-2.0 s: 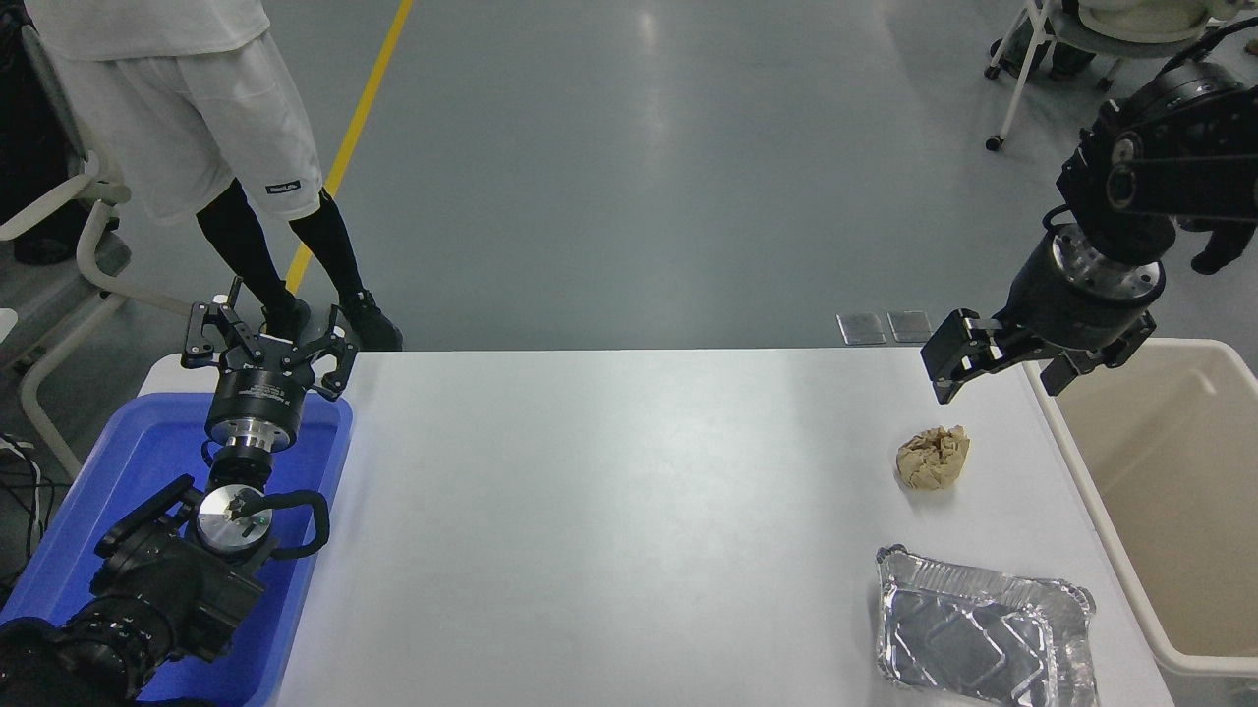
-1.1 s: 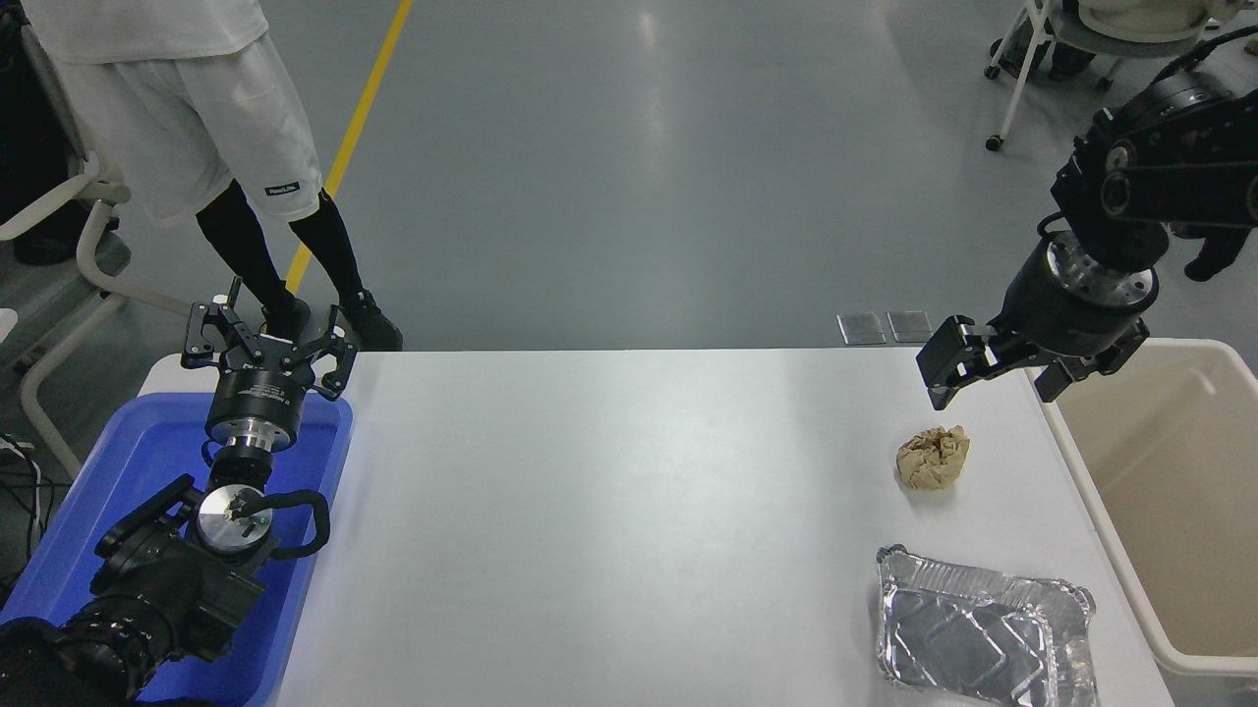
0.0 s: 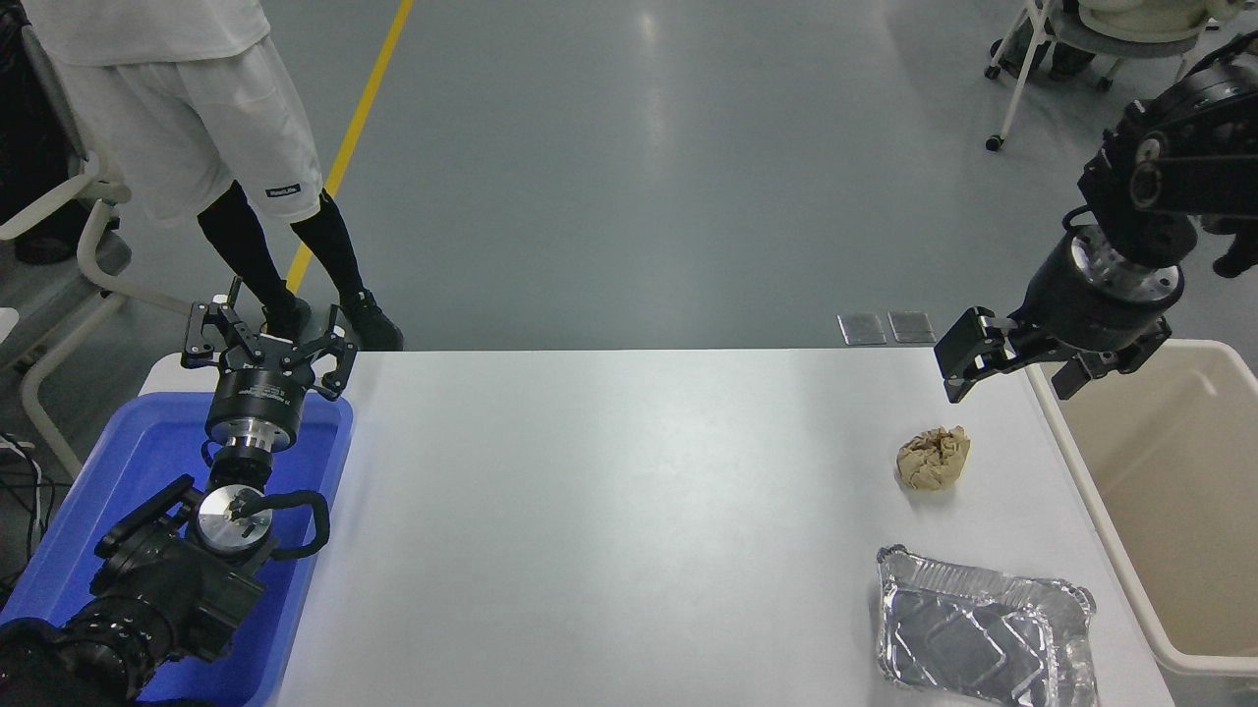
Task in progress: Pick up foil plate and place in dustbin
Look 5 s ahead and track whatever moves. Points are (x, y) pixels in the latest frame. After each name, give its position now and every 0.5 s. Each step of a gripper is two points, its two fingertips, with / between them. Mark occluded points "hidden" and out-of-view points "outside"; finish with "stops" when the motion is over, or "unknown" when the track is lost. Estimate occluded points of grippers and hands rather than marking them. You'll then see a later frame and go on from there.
foil tray: (983, 634) (983, 634) (983, 634) (983, 634) (983, 634) (983, 634) (983, 634) (983, 634) (991, 628) (1006, 590) (1047, 525)
robot's right gripper: (961, 394)/(1062, 390) (1008, 398)/(1112, 399) (1096, 485)/(1207, 498) (1121, 605)/(1230, 645) (1077, 617)/(1173, 659) (1039, 634)/(1126, 660) (1030, 650)/(1108, 673) (1078, 675)/(1078, 675) (1080, 690)/(1080, 690) (1093, 649)/(1093, 649) (1157, 562)/(1157, 562)

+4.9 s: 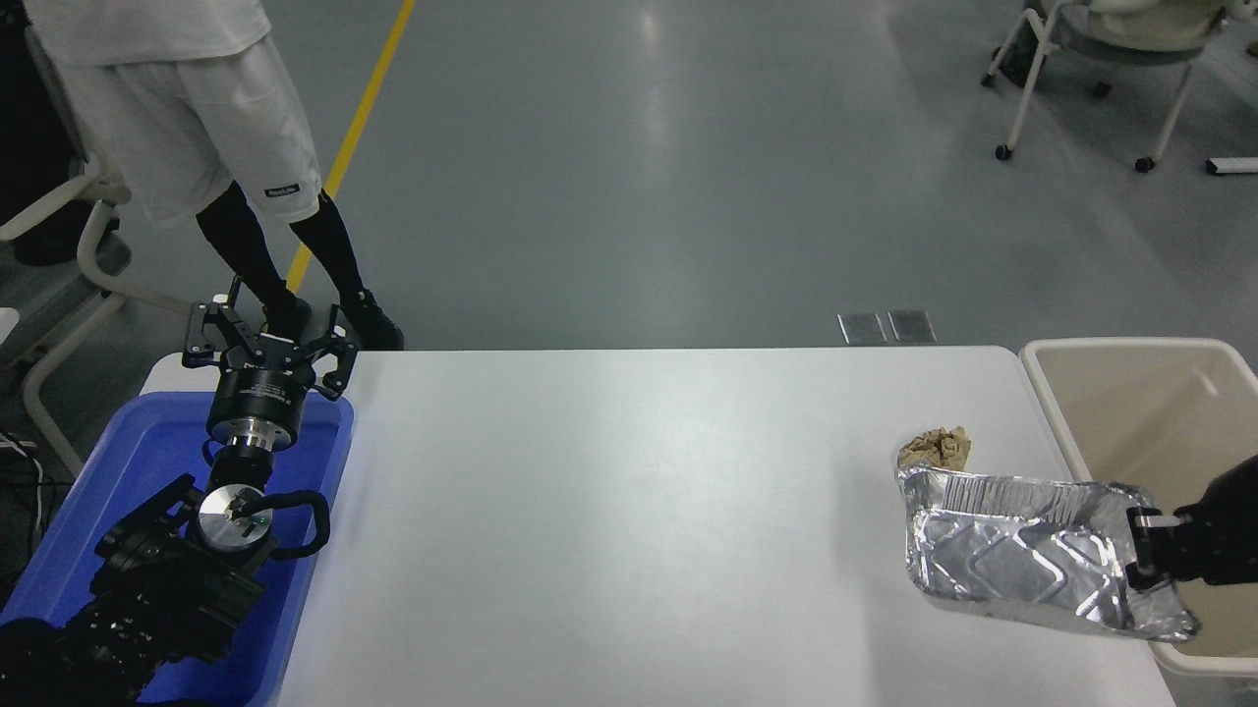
foil tray: (1040, 552) (1077, 416) (1090, 295) (1138, 227) (1198, 234) (1228, 268) (1250, 311) (1256, 346) (1256, 395) (1256, 438) hidden
robot's right gripper: (1142, 584)/(1142, 584) (1185, 428)/(1185, 428) (1205, 304)/(1205, 304) outside outside outside outside outside outside outside outside

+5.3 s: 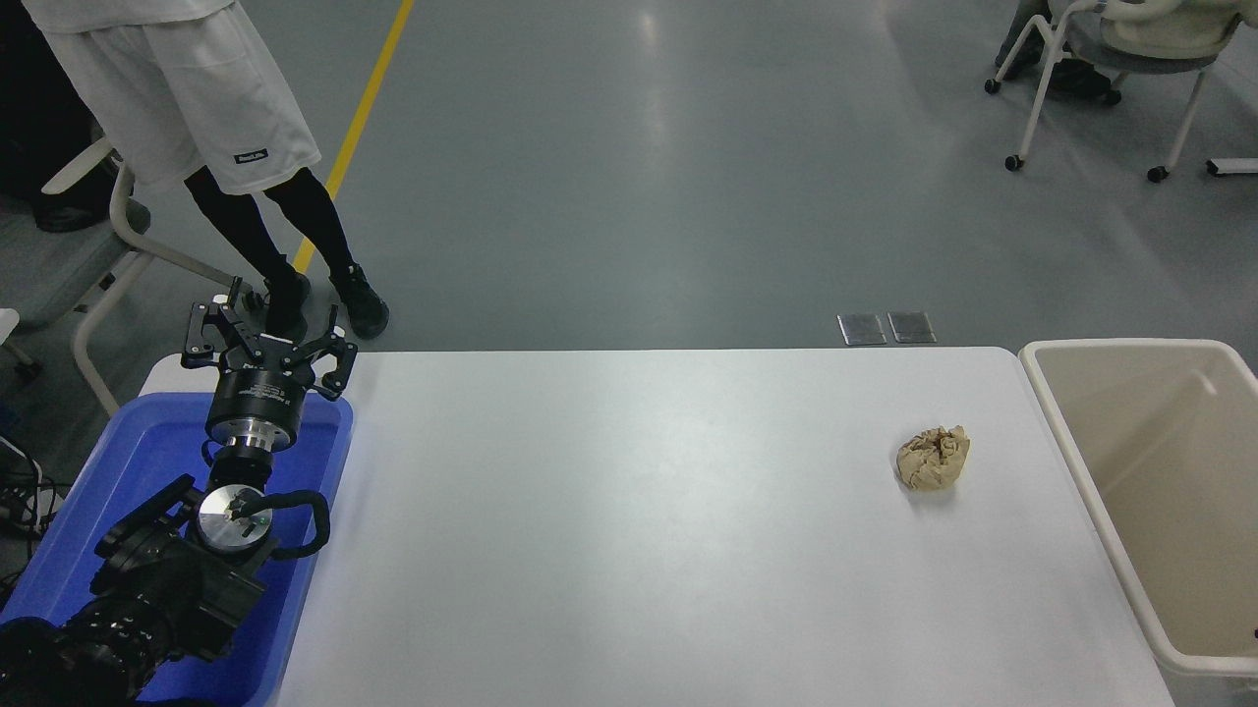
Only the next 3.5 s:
robot's right gripper: outside outside (1185, 500)/outside (1087, 546)/(1170, 604) (1043, 545)/(1139, 585) (971, 439)/(1063, 458) (923, 348)/(1014, 356) unknown

